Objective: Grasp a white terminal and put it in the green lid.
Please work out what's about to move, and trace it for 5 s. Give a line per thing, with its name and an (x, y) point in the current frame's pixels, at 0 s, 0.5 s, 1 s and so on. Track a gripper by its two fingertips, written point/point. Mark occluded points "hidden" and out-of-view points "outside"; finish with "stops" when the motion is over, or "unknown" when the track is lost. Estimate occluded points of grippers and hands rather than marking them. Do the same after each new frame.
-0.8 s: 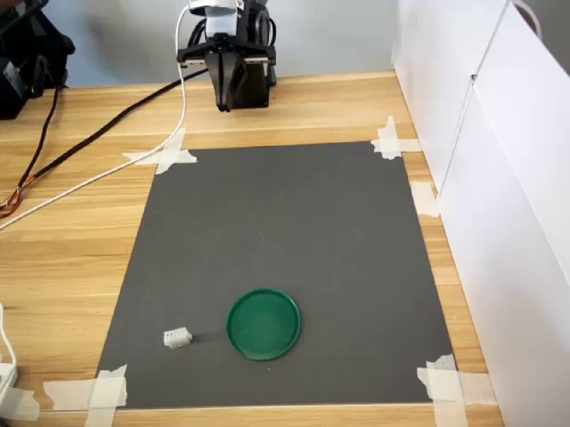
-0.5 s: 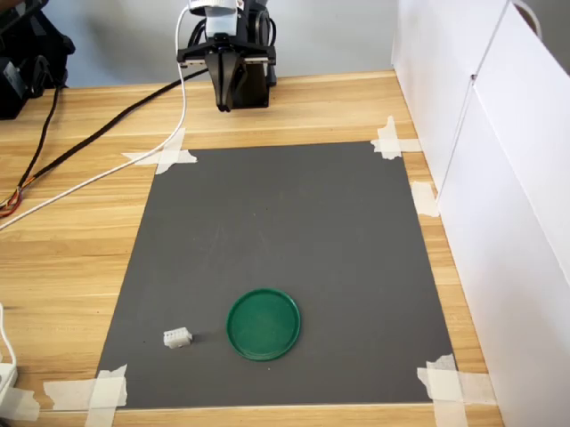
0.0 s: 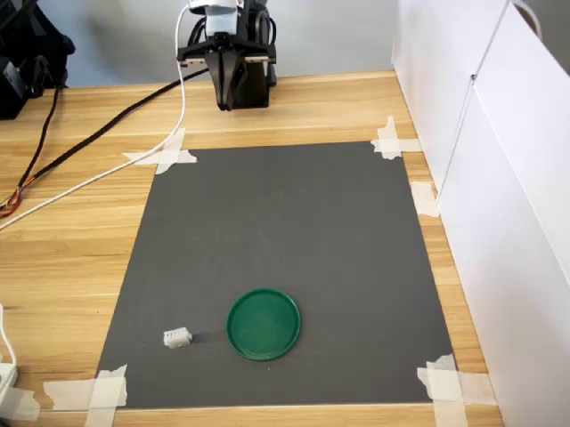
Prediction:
gripper: (227, 110)/(227, 110) (214, 93)/(214, 93) (194, 146)/(194, 146) (175, 186)/(175, 186) (148, 206)/(148, 206) (99, 230)/(99, 230) (113, 238)/(101, 243) (135, 233)/(89, 255) (195, 239)/(126, 277) (185, 292)/(124, 325) (198, 309)/(141, 344)

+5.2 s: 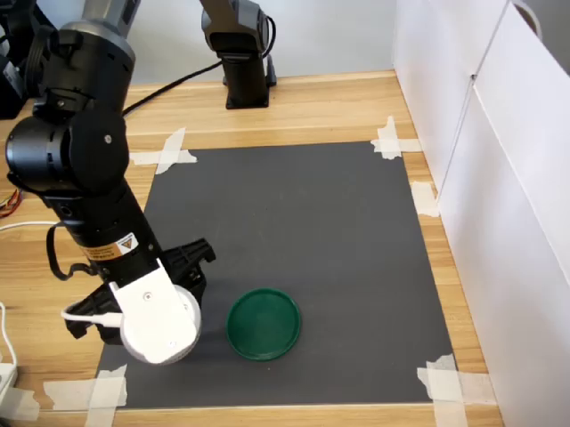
white terminal block: hidden hidden hidden hidden hidden (238, 277) (265, 292) (265, 299) (256, 308) stops
gripper: (202, 314)/(146, 348) (204, 323)/(152, 356) (204, 328)/(159, 357) (195, 334)/(170, 351) (190, 307)/(163, 324) (255, 270)/(233, 292) (270, 296)/(251, 317) (271, 296)/(253, 317) (271, 291)/(241, 327) (225, 247)/(197, 260) (165, 78)/(165, 78)

